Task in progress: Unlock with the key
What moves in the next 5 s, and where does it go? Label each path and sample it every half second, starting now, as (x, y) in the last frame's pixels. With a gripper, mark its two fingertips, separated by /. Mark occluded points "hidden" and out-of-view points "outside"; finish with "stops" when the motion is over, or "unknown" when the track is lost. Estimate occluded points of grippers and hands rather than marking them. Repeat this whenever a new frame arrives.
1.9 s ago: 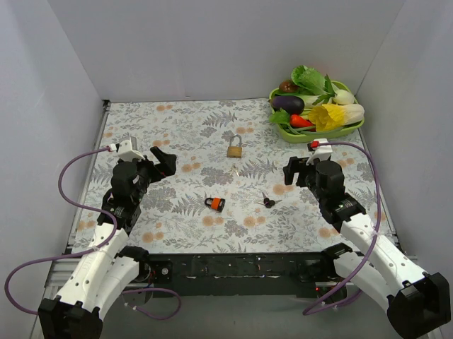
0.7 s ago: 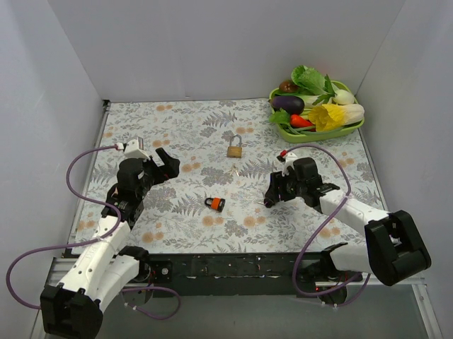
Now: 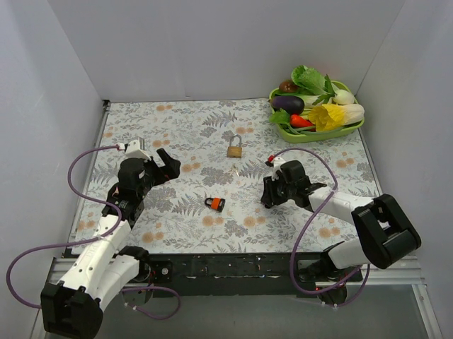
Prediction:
bunch of black-headed keys: (268, 202) (267, 201) (266, 200) hidden hidden hidden hidden (221, 174) stops
robot's left gripper: (156, 168)/(178, 161) (156, 168)/(179, 161) (170, 172)/(185, 155) (189, 177)/(197, 154) (204, 183)/(211, 168) (211, 179)/(213, 173) (213, 176)/(215, 172) (214, 172)/(214, 171) (193, 172)/(196, 166) (185, 184)/(193, 162) (180, 179)/(193, 161)
robot's right gripper: (261, 200)/(266, 198) (264, 198)/(264, 198) (253, 187)/(253, 187) (228, 176)/(228, 176) (212, 178)/(212, 178) (210, 178)/(210, 178) (211, 177)/(211, 177) (213, 186)/(219, 173) (231, 175)/(242, 163) (226, 175)/(233, 167) (213, 172)/(218, 163)

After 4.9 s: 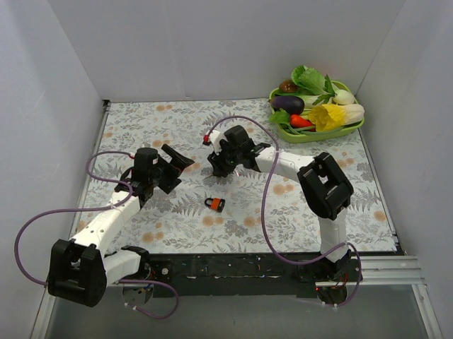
bunch of black-headed keys: (217, 174) (217, 174) (218, 173) (219, 172) (217, 169) (217, 169) (216, 168) (217, 166) (220, 163) (218, 160) (215, 156)
robot's left gripper: (180, 180)/(193, 161) (177, 175)/(192, 160) (176, 175)/(191, 160) (178, 178)/(194, 164) (180, 179)/(195, 167) (178, 178)/(195, 168) (177, 178)/(195, 168) (183, 179)/(198, 168) (194, 172)/(205, 166) (201, 173)/(207, 171) (214, 172)/(219, 173)
robot's right gripper: (214, 172)/(219, 164) (216, 176)/(220, 168) (213, 172)/(216, 165) (216, 172)/(216, 172) (215, 165)/(215, 165) (216, 170)/(221, 164) (218, 172)/(220, 169) (222, 169)/(222, 169) (227, 166)/(227, 166) (226, 166)/(226, 166) (222, 160)/(222, 160)

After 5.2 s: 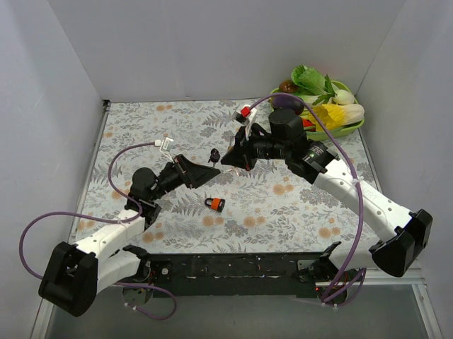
bunch of black-headed keys: (214, 156) (214, 155) (215, 155) (216, 154) (218, 161) (220, 178) (221, 195) (220, 204) (220, 207) (223, 207) (231, 202)
robot's left gripper: (215, 168)/(219, 170) (218, 162)/(220, 164) (220, 162)/(221, 163) (222, 164)/(223, 164) (220, 167)/(221, 167) (223, 182)/(223, 182) (220, 204)/(220, 204) (218, 209)/(219, 210) (218, 210)/(218, 210) (217, 210)/(218, 210) (201, 188)/(217, 196)
robot's right gripper: (221, 160)/(221, 160) (221, 159)/(221, 159) (222, 158)/(222, 158) (222, 157)/(222, 157) (225, 159)/(225, 159) (234, 171)/(243, 160) (229, 190)/(230, 179) (219, 202)/(218, 192) (216, 204)/(215, 200) (216, 202)/(216, 202) (226, 193)/(226, 193)

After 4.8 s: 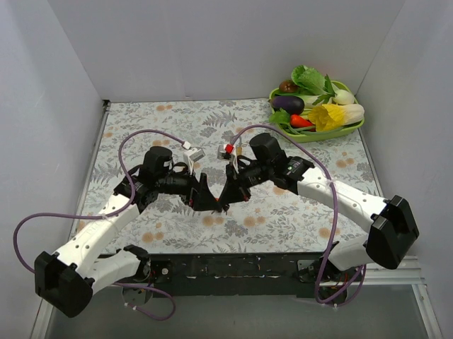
bunch of black-headed keys: (224, 207) (242, 194) (261, 180) (268, 180) (272, 181) (277, 182) (276, 184) (276, 187) stops
robot's left gripper: (210, 197)/(221, 206) (193, 202)/(208, 192) (191, 209)/(205, 190) (210, 205)/(228, 188) (212, 216)/(233, 200) (208, 217)/(228, 202) (209, 215)/(230, 201) (210, 212)/(229, 200) (211, 203)/(228, 190) (205, 202)/(221, 190) (202, 208)/(219, 196)
robot's right gripper: (218, 202)/(218, 202) (242, 177)/(242, 177) (258, 173)/(258, 173) (266, 174)/(266, 174) (271, 175)/(271, 175) (275, 176)/(275, 176) (275, 178)/(275, 178) (275, 180)/(275, 180) (274, 182)/(274, 182) stops

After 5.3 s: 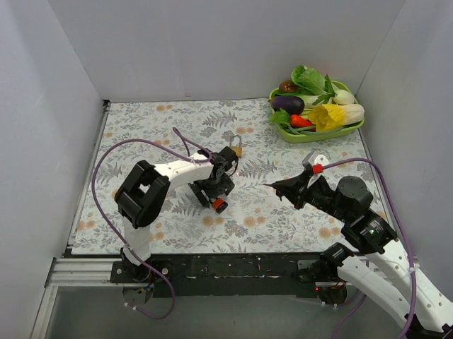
bunch of black-headed keys: (276, 189) (277, 189) (276, 189) (271, 188) (259, 181) (240, 179) (246, 176) (243, 172) (240, 172) (239, 170) (238, 167)
orange and black padlock: (218, 204) (218, 205) (219, 206) hidden hidden hidden (222, 155) (222, 154) (222, 153) stops
robot's left gripper: (207, 206)/(225, 195) (212, 212)/(226, 204) (215, 210)/(225, 205) (220, 197)/(230, 190) (222, 173)/(229, 164) (224, 167)/(230, 158) (224, 162)/(229, 154) (224, 163)/(229, 154) (225, 162)/(230, 153) stops
robot's right gripper: (274, 183)/(274, 183) (274, 183)/(274, 183) (274, 183)/(274, 183) (268, 183)/(268, 183) (258, 174)/(258, 174) (239, 173)/(239, 173) (245, 169)/(245, 169) (241, 166)/(241, 166) (238, 167)/(238, 167) (238, 163)/(238, 163) (237, 161)/(237, 161)

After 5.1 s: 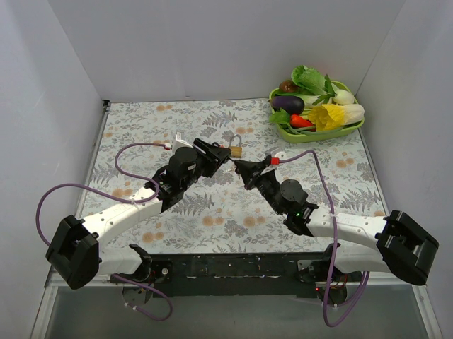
bunch of black-headed keys: (238, 167) (238, 165) (235, 164) (232, 161) (230, 159) (229, 157) (229, 157) (228, 156) (226, 154) (228, 156) (233, 162)
orange and black padlock: (220, 150) (221, 148) (218, 147) (216, 145) (215, 142) (216, 140) (217, 140) (216, 139) (215, 137) (218, 138) (223, 143)
robot's left gripper: (224, 158)/(229, 150) (225, 156)/(230, 148) (223, 155)/(228, 146) (221, 153)/(226, 144) (220, 152)/(225, 143) (219, 148)/(224, 139) (220, 150)/(225, 141) (221, 149)/(226, 140) (220, 147)/(225, 139) (220, 147)/(225, 138) (225, 152)/(230, 143)
robot's right gripper: (237, 160)/(237, 160) (238, 158)/(238, 158) (235, 156)/(235, 156) (231, 156)/(231, 156) (229, 156)/(229, 156) (227, 151)/(227, 151) (229, 153)/(229, 153) (230, 152)/(230, 152) (226, 150)/(226, 150) (229, 149)/(229, 149) (234, 156)/(234, 156)

